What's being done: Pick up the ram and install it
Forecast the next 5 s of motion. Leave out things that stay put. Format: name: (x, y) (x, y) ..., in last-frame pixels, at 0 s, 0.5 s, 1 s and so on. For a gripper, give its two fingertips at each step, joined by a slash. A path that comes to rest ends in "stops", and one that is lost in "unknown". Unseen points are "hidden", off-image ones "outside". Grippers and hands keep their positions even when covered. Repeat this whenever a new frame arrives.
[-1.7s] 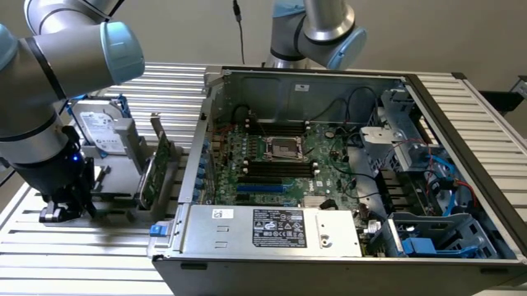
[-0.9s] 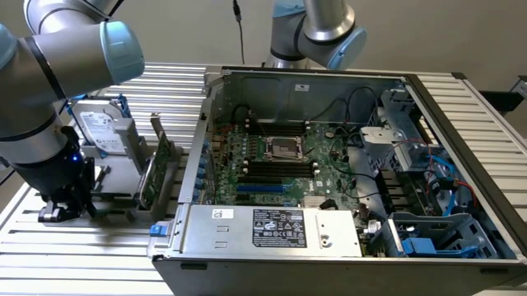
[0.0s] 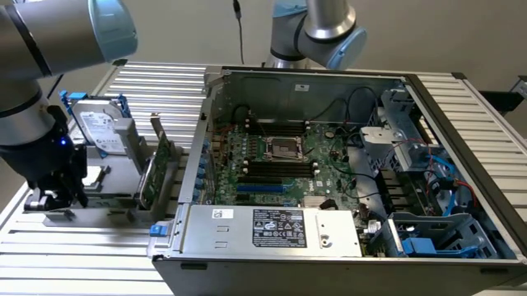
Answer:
green RAM stick: (85, 203) (79, 196) (72, 189) (67, 182) (73, 173) (79, 165) (85, 156) (91, 147) (102, 142) (115, 139) (129, 136)
gripper: (80, 204)/(79, 207) (74, 197)/(73, 200) (69, 189)/(67, 192) (70, 182)/(68, 184) (76, 174)/(75, 176) (83, 164)/(82, 166) (91, 154)/(90, 156) (96, 145)/(95, 147) (104, 139)/(103, 141) (119, 137)/(118, 140) (135, 135)/(134, 138)

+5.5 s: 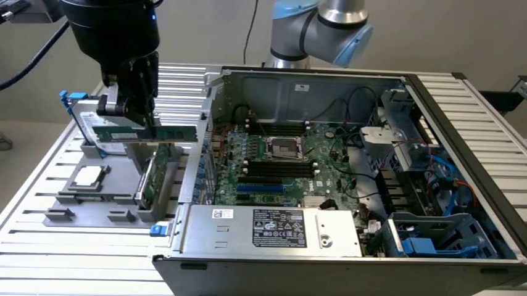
green RAM stick: (146, 134) (161, 132) (177, 130) (191, 129) (203, 128) (214, 126) (225, 124) (236, 122) (246, 119) (257, 116) (268, 114)
gripper: (151, 133)/(151, 135) (168, 131)/(167, 133) (183, 129)/(183, 131) (197, 128)/(196, 131) (209, 127)/(209, 130) (219, 126)/(219, 128) (228, 123)/(227, 125) (236, 117)/(236, 119) (248, 115)/(248, 117) (259, 114)/(259, 116) (270, 113)/(271, 115)

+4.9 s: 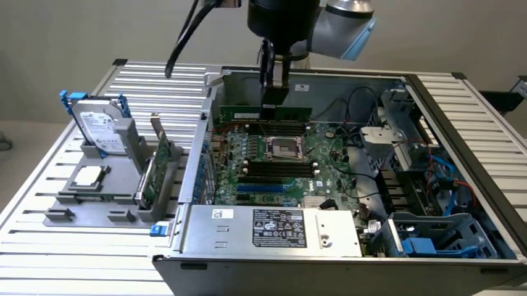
green RAM stick: (266, 114) (275, 115) (282, 116) (283, 117) (284, 118) stops
gripper: (268, 113)/(269, 115) (278, 113)/(278, 115) (286, 117)/(286, 119) stops

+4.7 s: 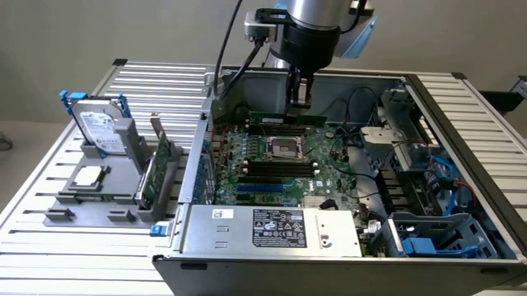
green RAM stick: (287, 120) (287, 120) (287, 120) (287, 122) (287, 124) (287, 127) (286, 130) (286, 134) (285, 138) (285, 142) (284, 145)
gripper: (289, 119)/(289, 121) (289, 119)/(289, 121) (289, 119)/(289, 121) (289, 119)/(289, 121) (288, 122)/(288, 124) (288, 126)/(288, 128) (287, 130)/(287, 132) (286, 134)/(287, 136) (286, 138)/(286, 140) (285, 141)/(285, 143) (285, 144)/(285, 146)

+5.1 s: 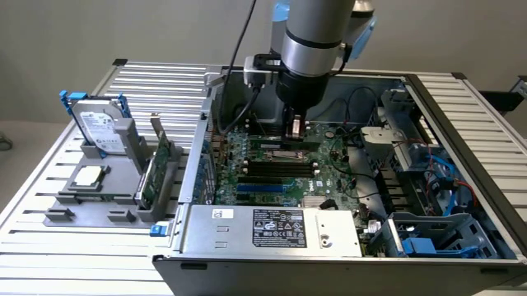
green RAM stick: (284, 146) (283, 149) (282, 152) (282, 155) (282, 159) (282, 161) (281, 163) stops
gripper: (285, 145)/(285, 147) (283, 148)/(283, 150) (281, 151)/(281, 153) (282, 154)/(282, 156) (282, 157)/(282, 159) (282, 161)/(282, 163) stops

